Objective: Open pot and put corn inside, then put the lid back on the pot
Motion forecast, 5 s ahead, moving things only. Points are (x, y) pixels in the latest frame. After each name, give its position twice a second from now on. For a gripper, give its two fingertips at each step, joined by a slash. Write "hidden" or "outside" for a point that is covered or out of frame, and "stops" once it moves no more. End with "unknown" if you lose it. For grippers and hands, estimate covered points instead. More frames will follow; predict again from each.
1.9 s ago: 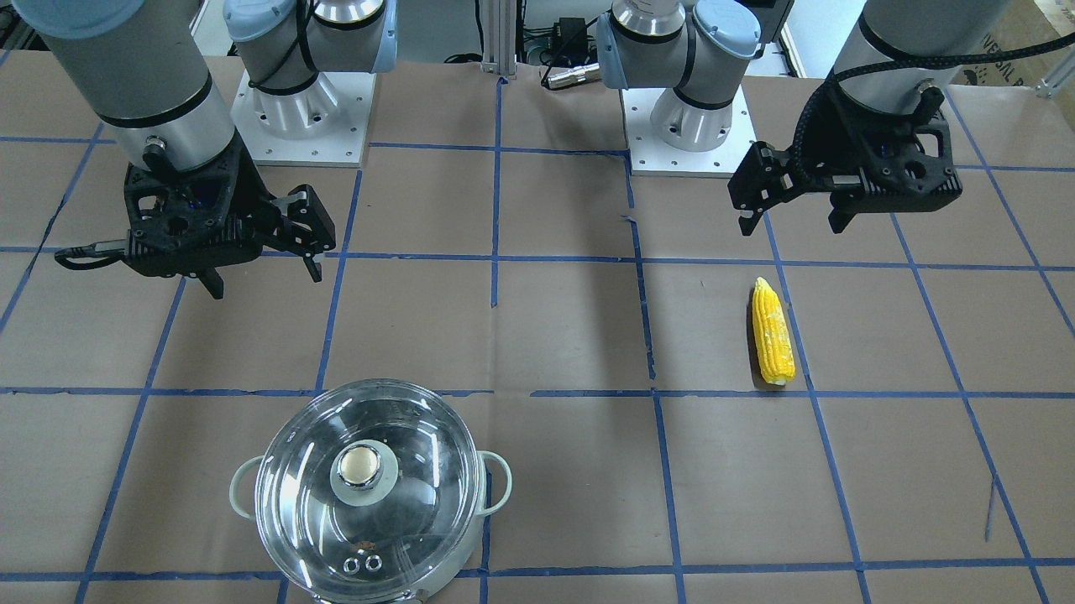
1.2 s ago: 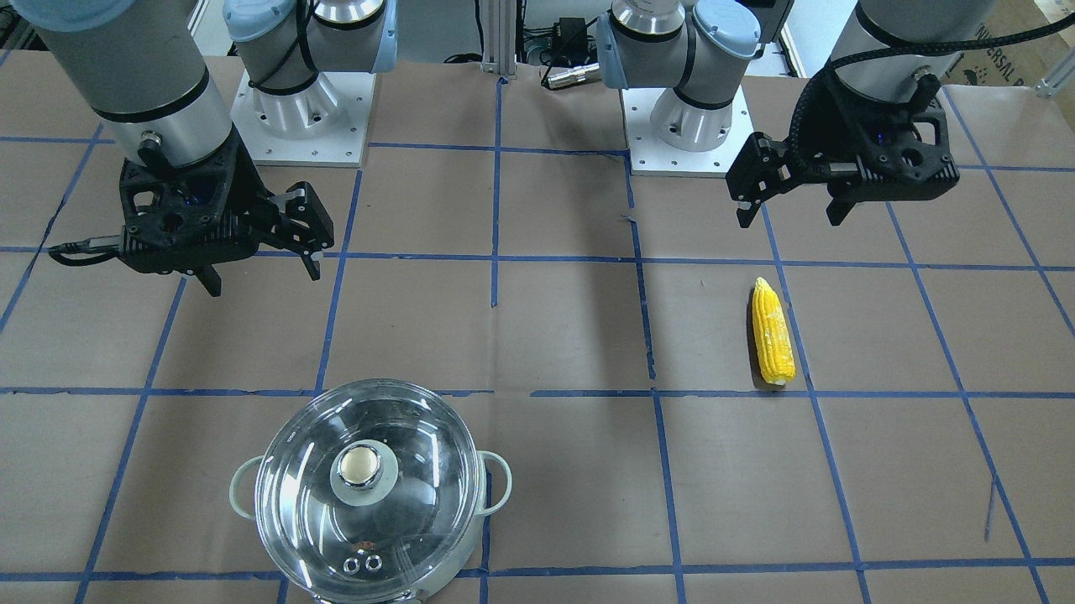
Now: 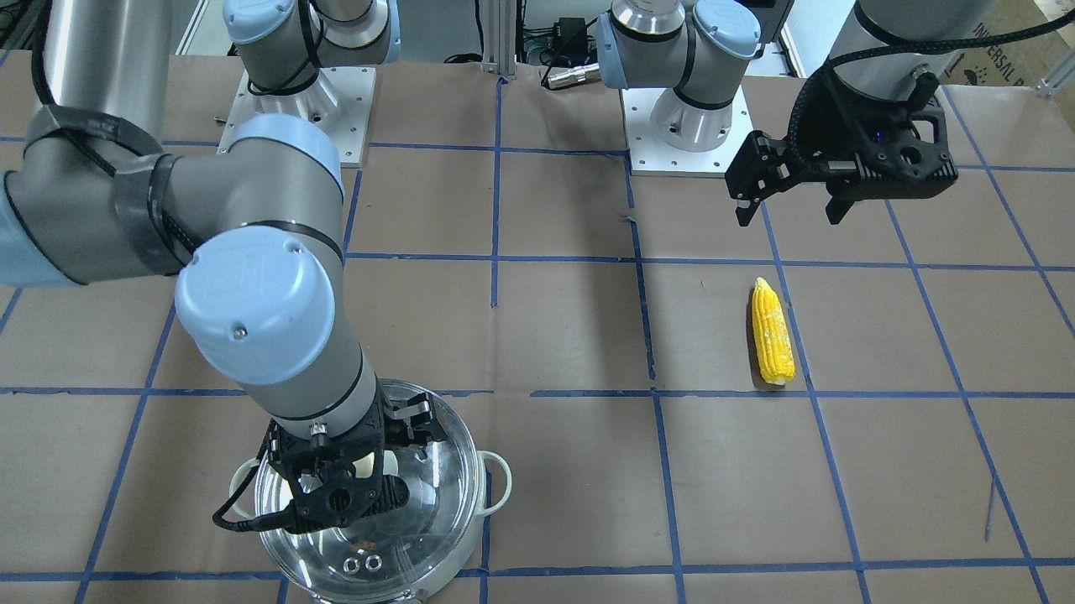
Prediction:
glass pot lid: (368, 487) (368, 487) (368, 487) (361, 477) (340, 446) (321, 411) (304, 369) (287, 327) (279, 305) (282, 308) (286, 310)
robot's left gripper: (825, 219)/(743, 221) (825, 219)/(743, 221) (825, 219)/(743, 221) (826, 218)/(744, 221) (831, 218)/(748, 221) (818, 215)/(738, 215) (811, 273)/(745, 269) (797, 326)/(740, 323) (799, 347)/(746, 341) (781, 349)/(753, 345) (768, 360)/(751, 359)
robot's right gripper: (412, 448)/(332, 467) (403, 466)/(326, 485) (397, 462)/(331, 478) (376, 452)/(332, 462) (362, 434)/(315, 444) (312, 351)/(258, 360) (269, 286)/(213, 295) (285, 259)/(233, 267) (294, 271)/(244, 279) stops

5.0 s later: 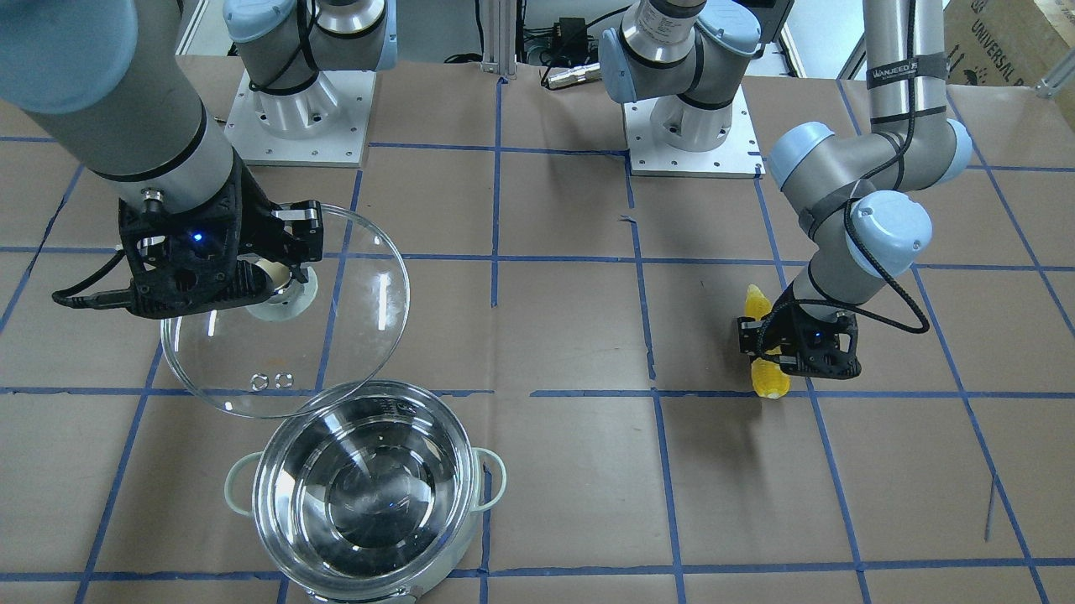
glass pot lid: (286, 310) (285, 311) (282, 313) (279, 314) (278, 314) (276, 315) (289, 337) (329, 400) (369, 464) (377, 482) (374, 483)
yellow corn cob: (764, 342) (684, 384) (586, 435) (462, 500) (421, 497) (379, 494) (351, 492) stops
robot's left gripper: (769, 360)/(751, 358) (711, 398)/(691, 396) (602, 449)/(578, 447) (477, 507)/(451, 505) (425, 528)/(400, 525) (449, 525)/(373, 517) (548, 502)/(464, 492) (704, 411)/(622, 404) (785, 286)/(700, 284) (811, 238)/(727, 238) (801, 231)/(715, 224)
robot's right gripper: (298, 273)/(248, 281) (299, 273)/(249, 281) (297, 273)/(246, 281) (292, 275)/(242, 283) (290, 275)/(239, 283) (287, 276)/(236, 284) (291, 278)/(241, 286) (335, 332)/(285, 340) (387, 429)/(341, 441) (394, 453)/(349, 464) (384, 450)/(339, 462)

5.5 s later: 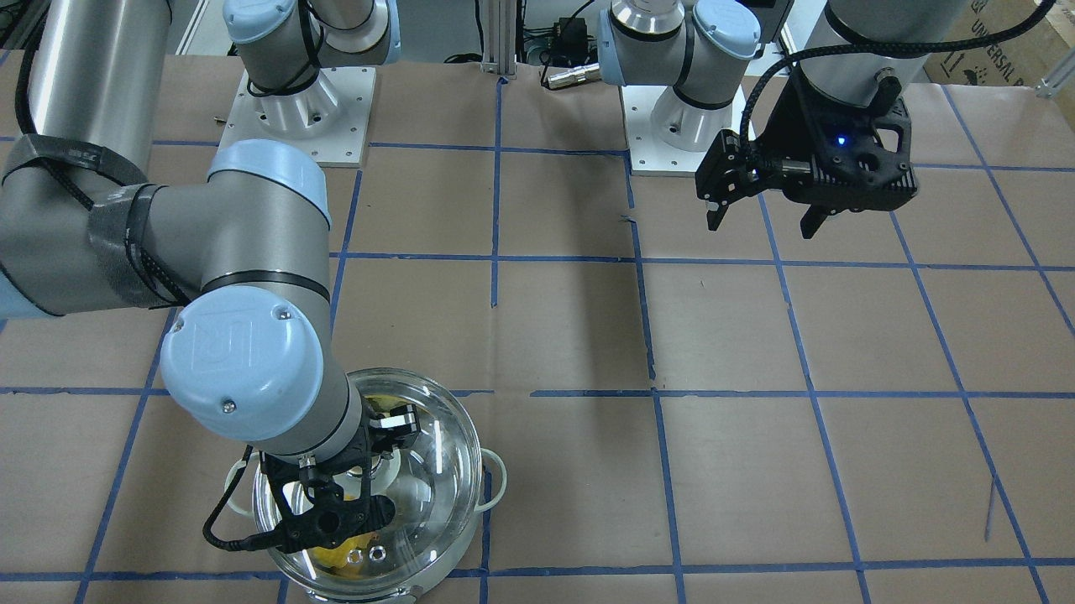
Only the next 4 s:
robot's right gripper: (380, 447)/(336, 458) (378, 447)/(334, 458) (371, 449)/(326, 460) (374, 448)/(330, 459) (372, 449)/(328, 460) (373, 449)/(329, 460) (378, 448)/(322, 462) (385, 447)/(300, 468) (337, 365)/(246, 383)

